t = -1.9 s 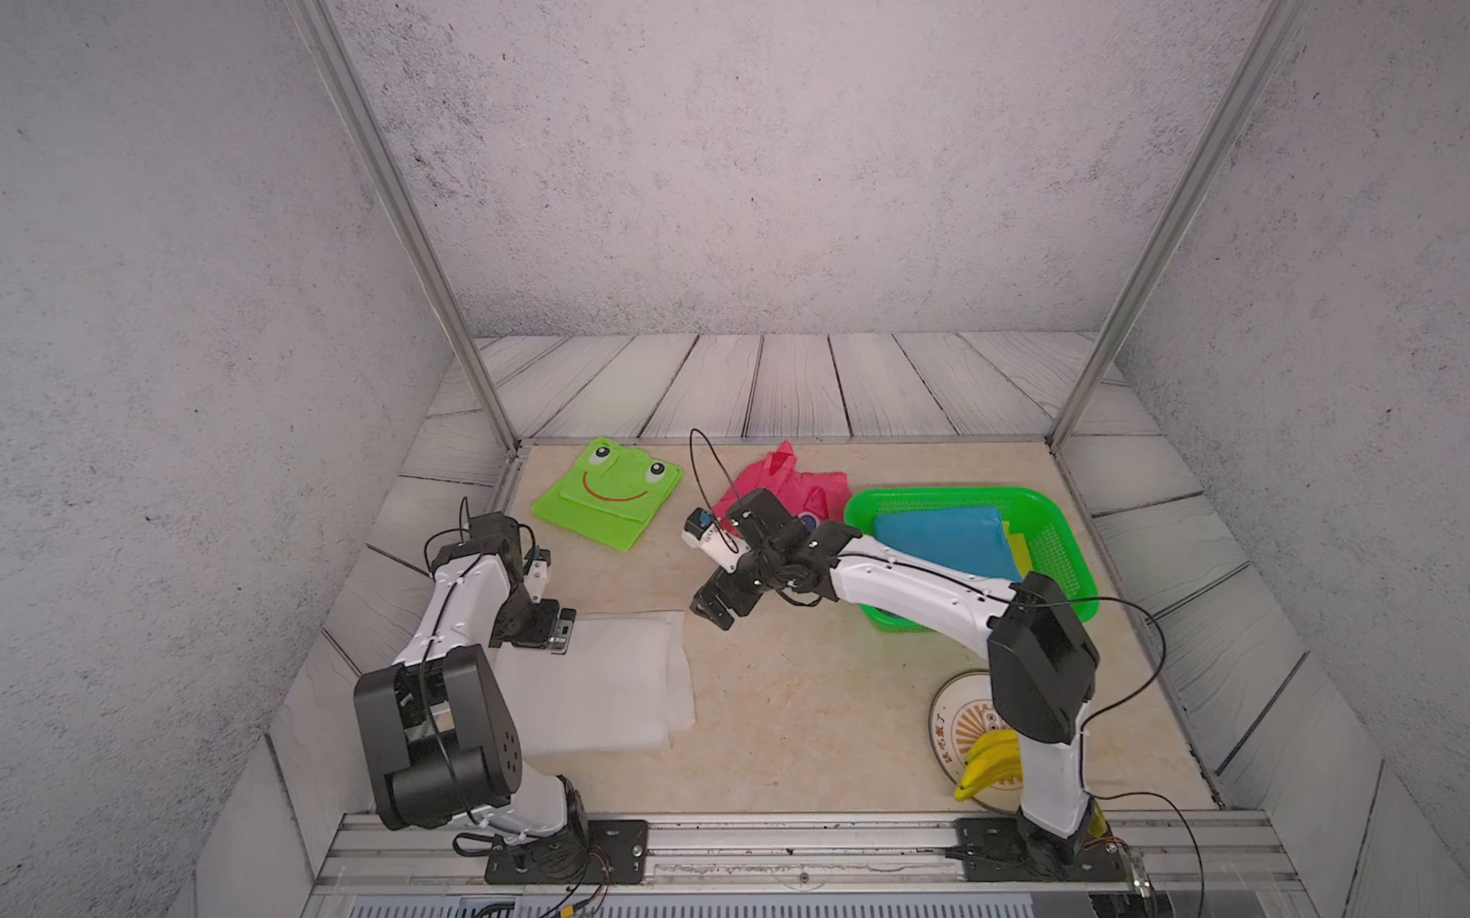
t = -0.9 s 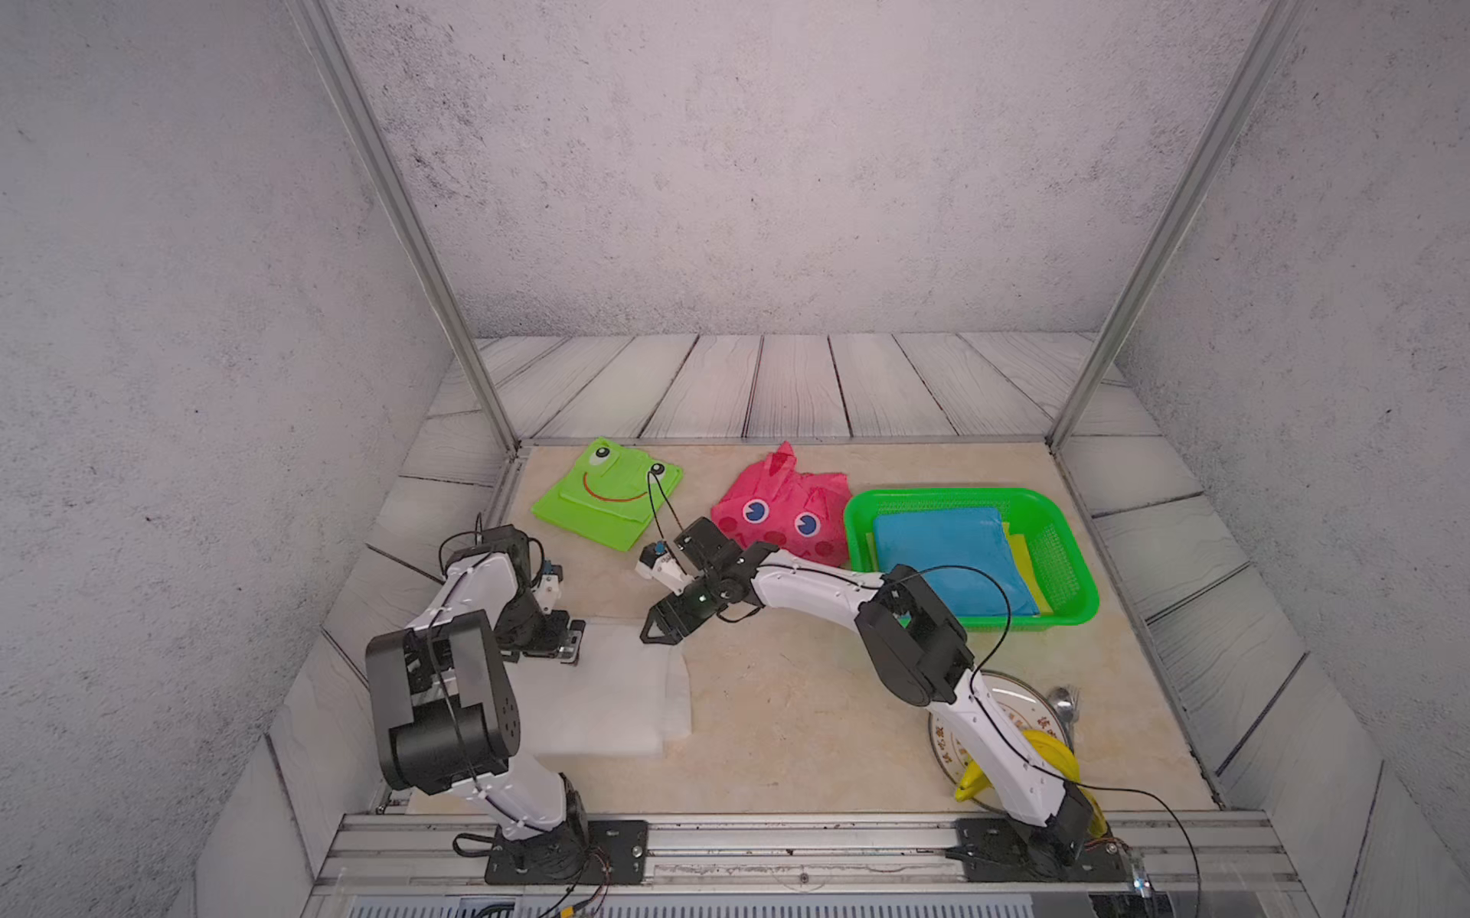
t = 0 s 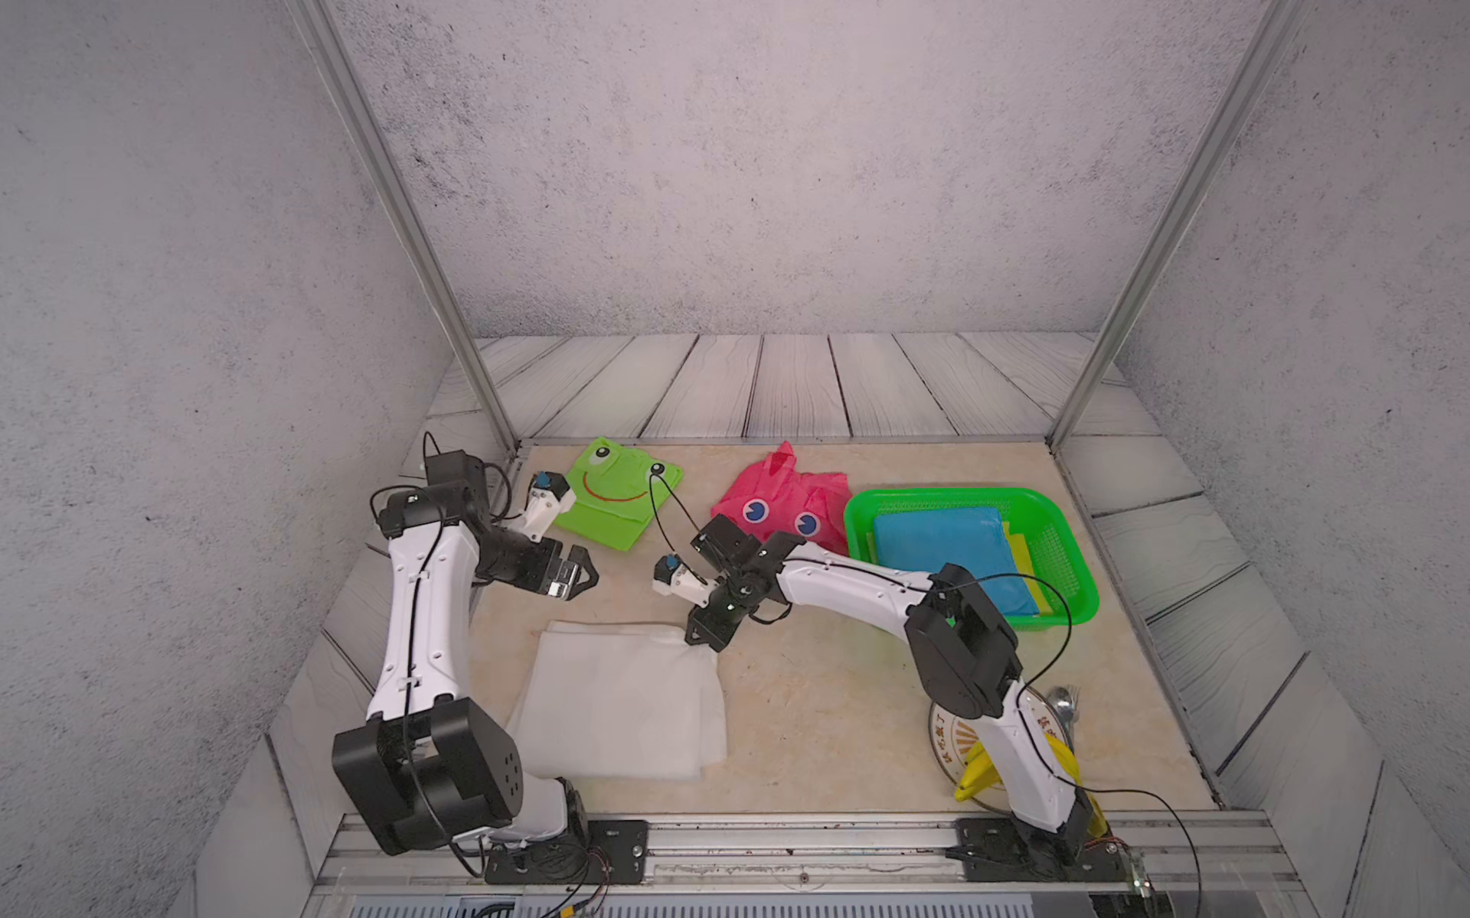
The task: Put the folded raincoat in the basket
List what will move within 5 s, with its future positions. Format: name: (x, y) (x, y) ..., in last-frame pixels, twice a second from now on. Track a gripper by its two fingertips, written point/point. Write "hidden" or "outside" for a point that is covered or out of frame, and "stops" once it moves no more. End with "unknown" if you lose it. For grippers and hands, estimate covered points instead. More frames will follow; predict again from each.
white folded raincoat: (622, 700) (659, 692) (680, 686) (695, 670) (703, 649) (698, 631) (633, 604) (591, 602) (578, 587) (571, 563) (564, 517)
green plastic basket: (972, 558) (972, 558) (972, 558) (972, 558) (972, 558) (972, 558) (970, 558) (969, 558) (955, 552) (898, 577) (824, 616)
blue folded raincoat: (951, 562) (951, 562) (951, 562) (951, 562) (951, 562) (951, 562) (951, 562) (951, 562) (942, 562) (888, 586) (816, 623)
robot's left gripper: (544, 568)/(596, 581) (654, 563)/(654, 622) (681, 588)/(667, 652) (679, 605)/(665, 655) (663, 632)/(662, 635) (667, 611)/(666, 615) (613, 587)/(614, 590) (580, 589)/(581, 591) (569, 564)/(570, 567) (564, 554)/(566, 557) (545, 502)/(548, 505)
robot's right gripper: (688, 641)/(688, 641) (721, 626)/(721, 626) (732, 616)/(732, 616) (743, 607)/(743, 607) (752, 631)/(757, 581) (770, 640)/(779, 577) (835, 558)/(876, 545) (853, 592)/(869, 588) (864, 611)/(873, 608) (839, 629)/(848, 626) (724, 682)/(733, 681)

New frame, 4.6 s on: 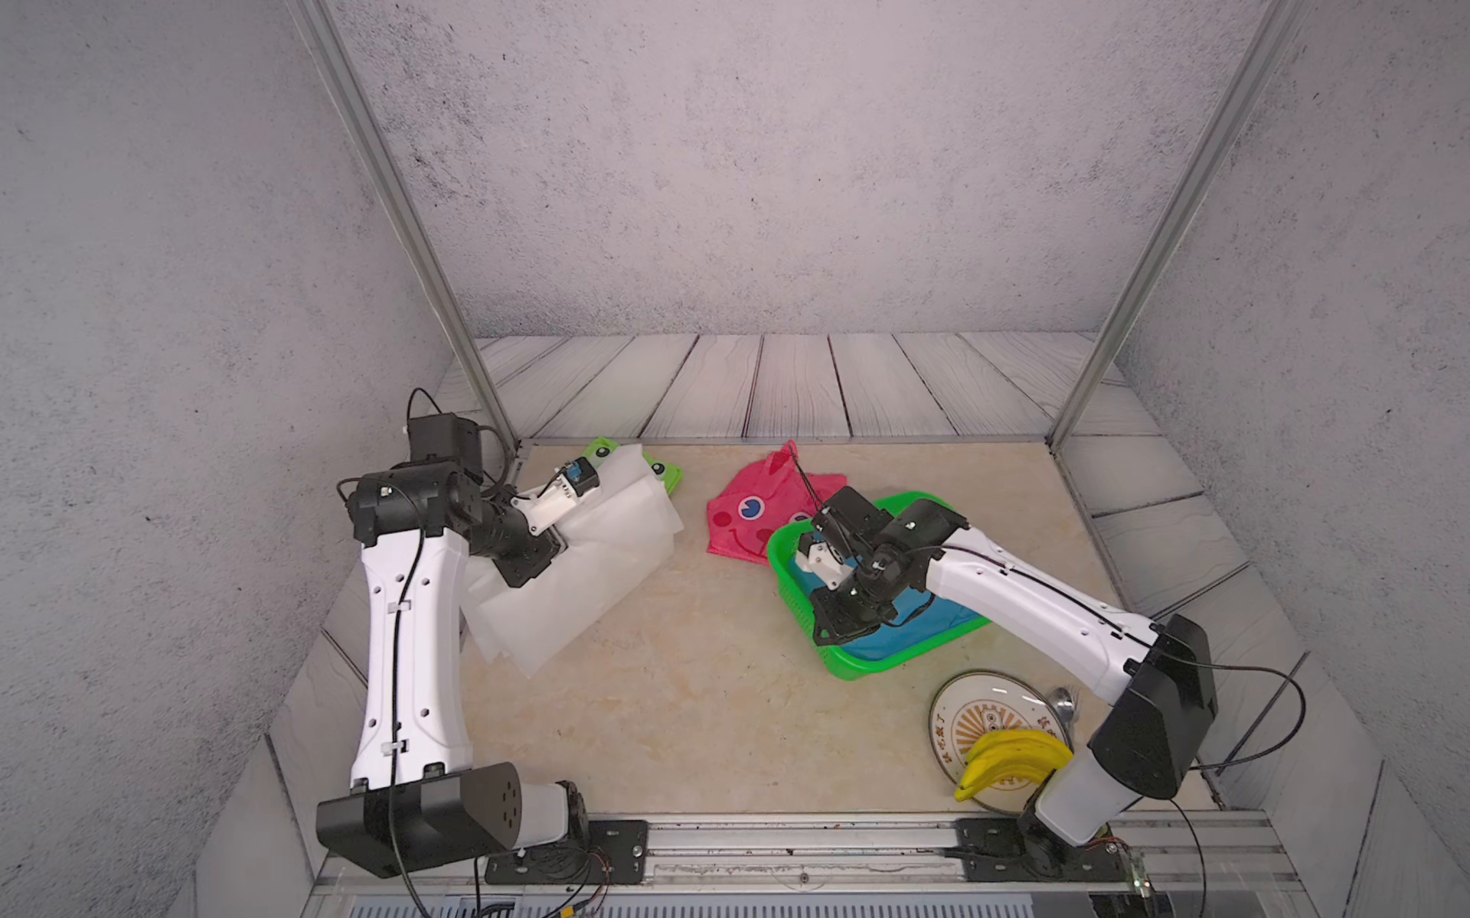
white folded raincoat: (570, 558) (563, 507) (583, 498) (682, 516) (737, 581) (776, 649) (773, 680) stops
green plastic basket: (884, 583) (808, 624) (788, 649) (790, 649) (779, 661) (774, 666) (769, 671) stops
blue folded raincoat: (875, 592) (802, 631) (779, 656) (779, 656) (772, 668) (767, 672) hidden hidden (756, 686) stops
robot's left gripper: (560, 545)/(562, 548) (548, 498)/(551, 501) (572, 496)/(575, 499) (661, 512)/(663, 514) (713, 561)/(714, 563) (756, 619)/(757, 621) (759, 634)/(759, 636) (749, 642)/(748, 645) (744, 597)/(737, 633) (713, 585)/(712, 630) (731, 577)/(727, 632)
robot's right gripper: (817, 642)/(826, 639) (706, 690)/(714, 690) (668, 672)/(694, 674) (876, 608)/(924, 605) (875, 698)/(914, 701) (922, 646)/(979, 642) (909, 623)/(956, 603) (865, 630)/(900, 616) (829, 643)/(849, 638) (805, 605)/(834, 590) (797, 643)/(814, 626)

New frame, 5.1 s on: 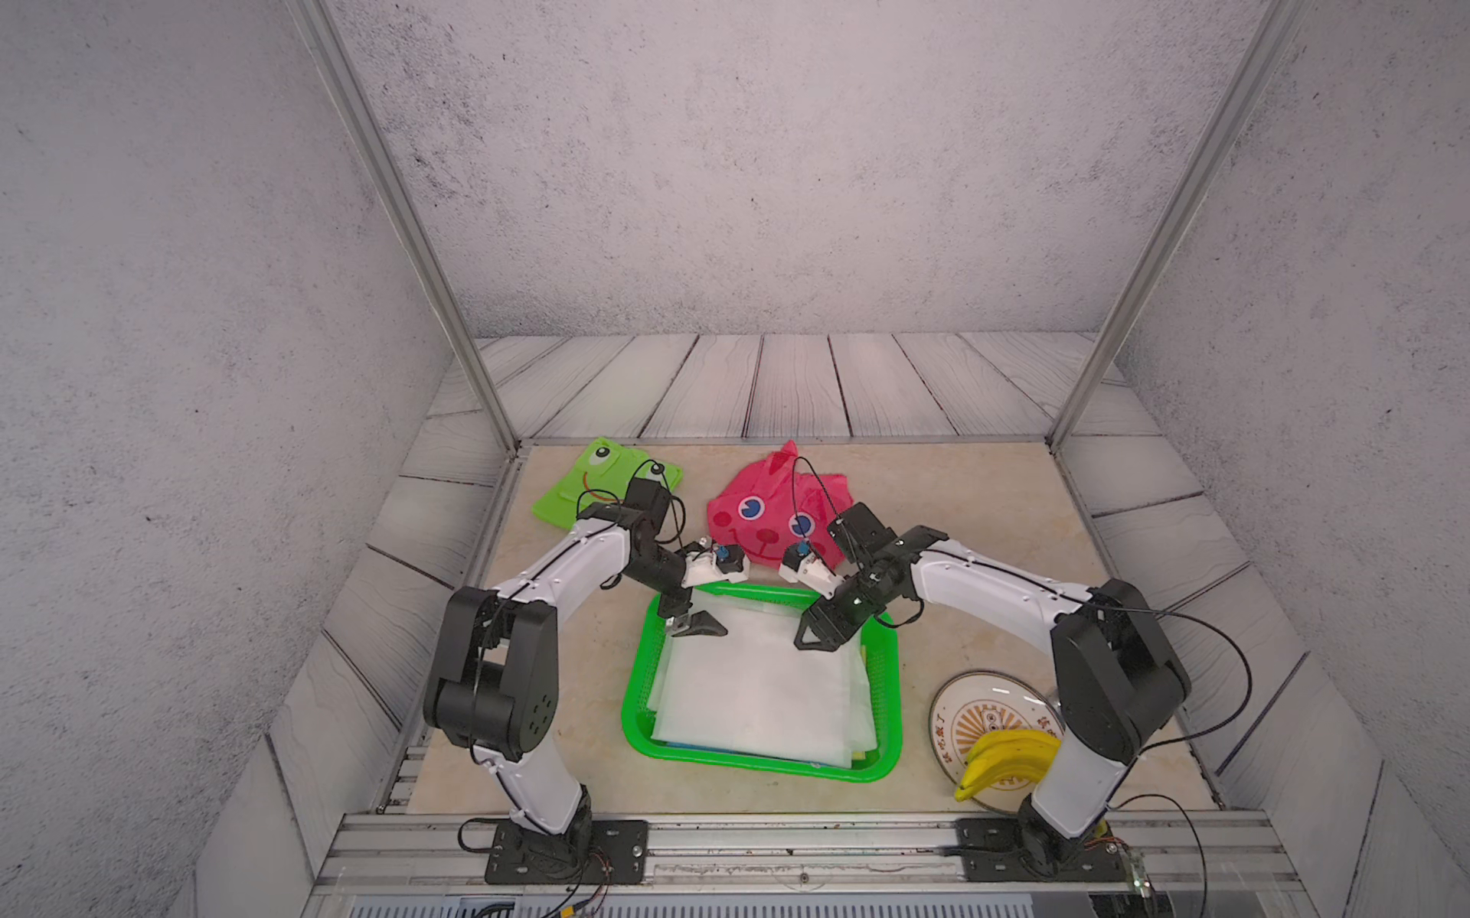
pink rabbit raincoat: (779, 514) (779, 514) (779, 514) (779, 514) (779, 514) (779, 514) (782, 514) (786, 514) (793, 513) (804, 514) (823, 521)
robot's left gripper: (731, 578)/(725, 633) (724, 585)/(715, 636) (700, 629)/(692, 677) (694, 558)/(704, 615) (625, 517)/(671, 552) (653, 488)/(698, 507) (693, 524)/(730, 538) (713, 539)/(741, 544) (725, 543)/(743, 543) (739, 549)/(740, 549) (767, 565)/(768, 565)
robot's right gripper: (796, 647)/(813, 630) (803, 632)/(823, 615) (803, 612)/(825, 598) (809, 571)/(858, 555) (834, 518)/(873, 513) (823, 520)/(858, 514) (849, 488)/(882, 481) (847, 495)/(884, 493) (849, 532)/(886, 523) (879, 490)/(880, 490) (849, 443)/(898, 444)

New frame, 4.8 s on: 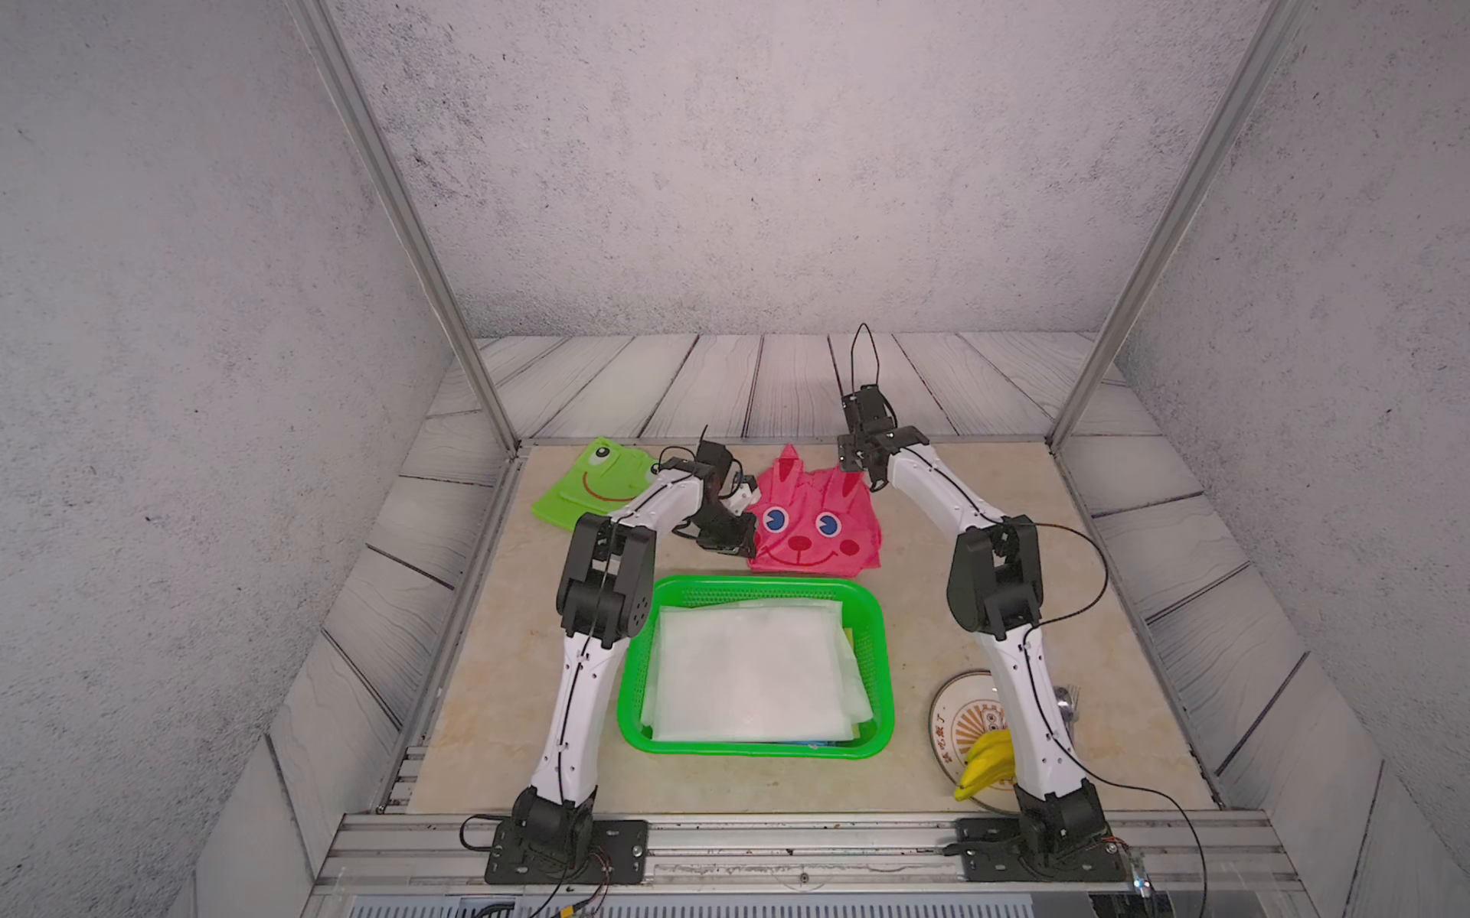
pink rabbit raincoat: (815, 516) (835, 529) (841, 532) (839, 532) (829, 527) (816, 499) (804, 483) (795, 485) (790, 486) (779, 491) (767, 519)
robot's left gripper: (754, 557)/(755, 557) (776, 574)/(777, 574) (779, 575)/(789, 573) (775, 576)/(795, 574) (762, 569)/(790, 571) (719, 505)/(756, 529) (745, 496)/(763, 541) (752, 485)/(763, 530) (754, 510)/(756, 517) (737, 501)/(738, 504) (702, 514)/(702, 517)
robot's right gripper: (854, 450)/(896, 447) (874, 474)/(921, 482) (887, 575)/(927, 589) (886, 574)/(909, 580) (879, 568)/(879, 568) (849, 505)/(849, 505) (835, 498)/(835, 498) (825, 499)/(825, 499) (824, 493)/(824, 493) (818, 498)/(818, 498) (795, 499)/(795, 499)

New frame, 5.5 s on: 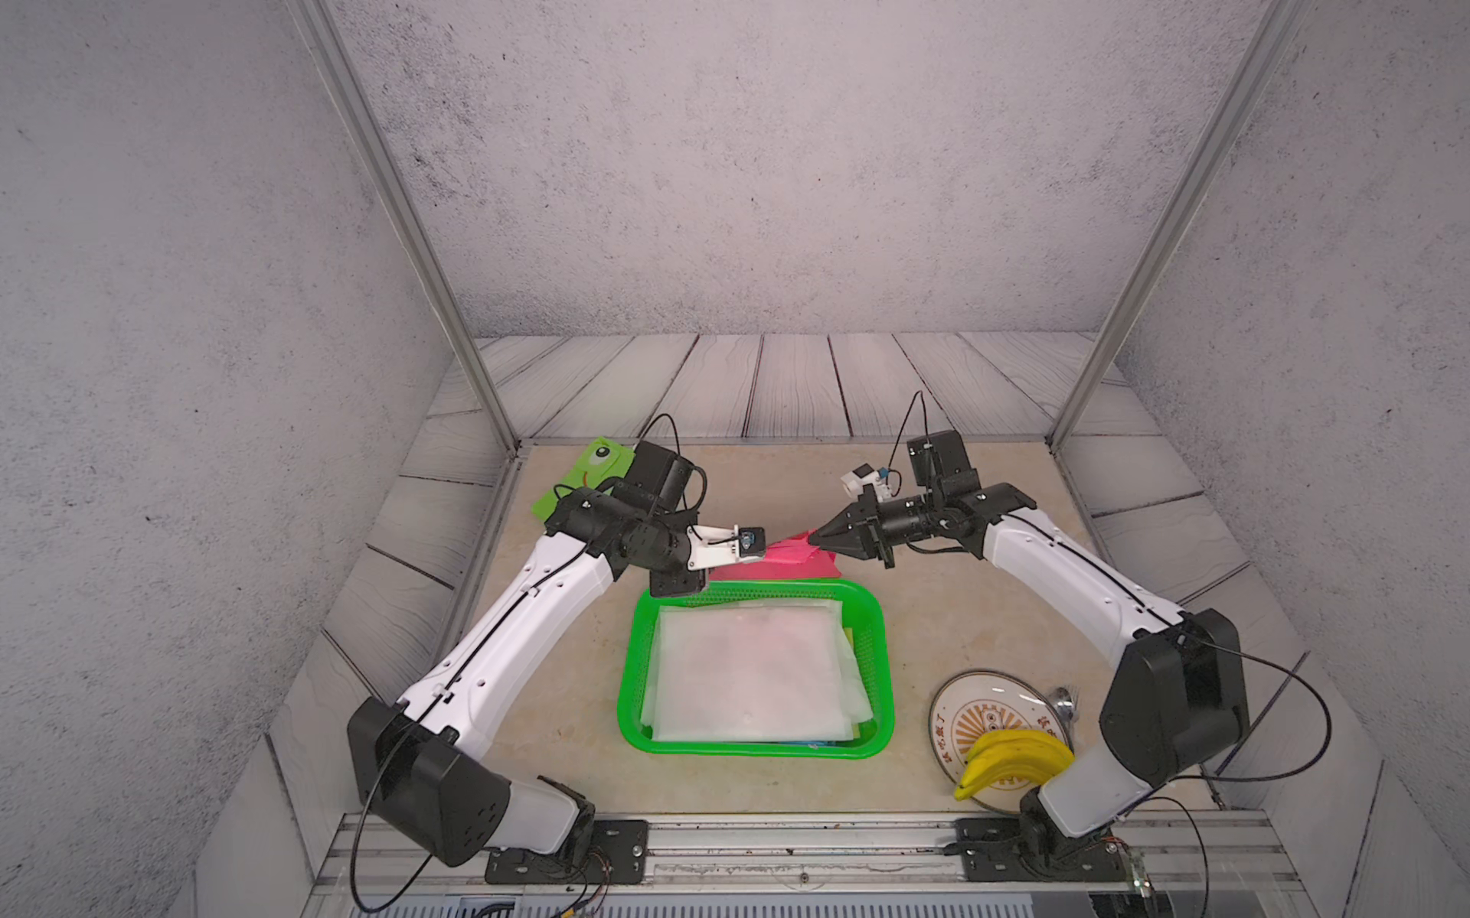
white folded raincoat: (753, 672) (753, 672) (753, 672) (753, 672) (753, 672) (753, 672) (753, 672) (753, 672) (753, 672) (758, 675) (791, 694)
pink rabbit raincoat: (769, 560) (760, 599) (769, 640) (765, 656) (765, 659) (765, 662) (766, 665) (774, 663) (774, 661) (778, 662) (810, 683)
green plastic basket: (756, 666) (756, 666) (756, 666) (756, 666) (756, 666) (756, 666) (756, 666) (756, 666) (756, 666) (761, 668) (797, 688)
robot's left gripper: (707, 564)/(707, 568) (716, 645)/(716, 650) (701, 716)/(699, 741) (710, 658)/(710, 689) (731, 616)/(739, 642) (722, 627)/(730, 650) (689, 582)/(702, 604) (647, 560)/(670, 575) (628, 576)/(653, 585) (643, 598)/(666, 605) (675, 641)/(693, 657)
robot's right gripper: (812, 541)/(812, 541) (824, 617)/(825, 617) (847, 670)/(847, 670) (840, 699)/(840, 699) (839, 707)/(854, 711) (820, 685)/(838, 687) (781, 709)/(789, 708) (803, 715)/(815, 712) (725, 693)/(737, 685) (724, 710)/(739, 699) (817, 639)/(852, 627)

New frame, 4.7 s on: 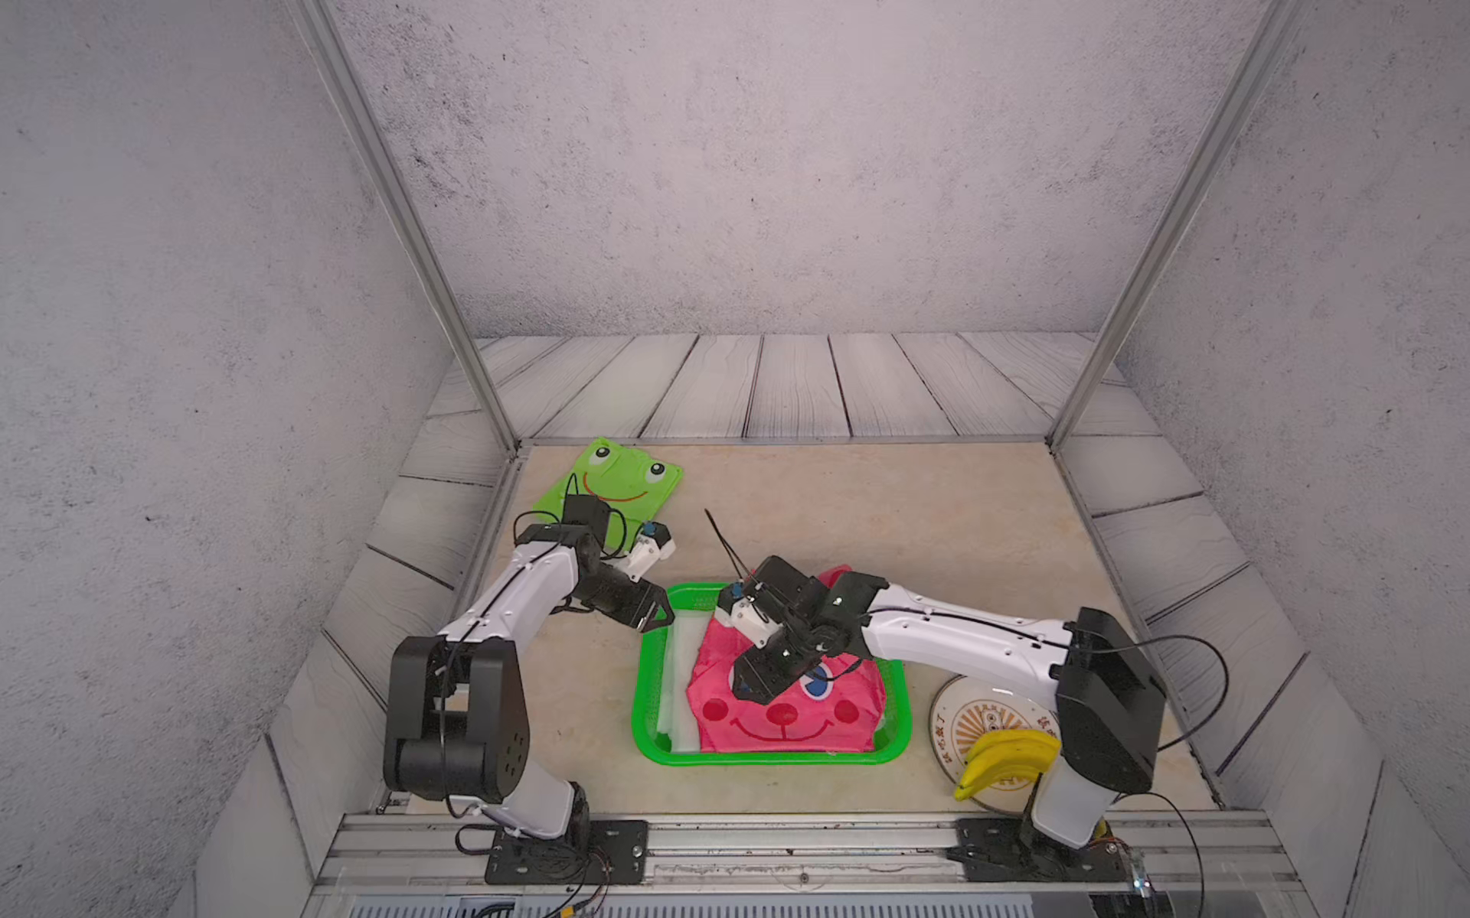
white folded raincoat: (767, 682) (806, 702) (806, 702) (819, 645) (831, 588) stops
pink rabbit raincoat: (786, 668) (827, 693) (827, 693) (840, 639) (852, 585) stops
green frog raincoat: (609, 493) (609, 493) (609, 493) (609, 493) (609, 493) (606, 498) (601, 502) (590, 532) (602, 553) (611, 565) (622, 575)
green plastic basket: (772, 672) (813, 698) (813, 698) (826, 640) (838, 583) stops
robot's left gripper: (652, 611)/(673, 621) (675, 641)/(693, 657) (645, 591)/(668, 606) (599, 508)/(627, 514) (601, 510)/(639, 523) (622, 515)/(649, 535) (625, 531)/(627, 531) (614, 550)/(616, 551) (627, 571)/(629, 571) (634, 570)/(635, 570) (644, 573)/(646, 573)
robot's right gripper: (736, 694)/(755, 679) (904, 640)/(952, 636) (911, 658)/(933, 657) (909, 608)/(920, 609) (946, 571)/(958, 574) (952, 541)/(971, 544) (932, 528)/(956, 532) (772, 541)/(798, 546) (665, 533)/(701, 553) (640, 536)/(678, 569) (633, 550)/(655, 573)

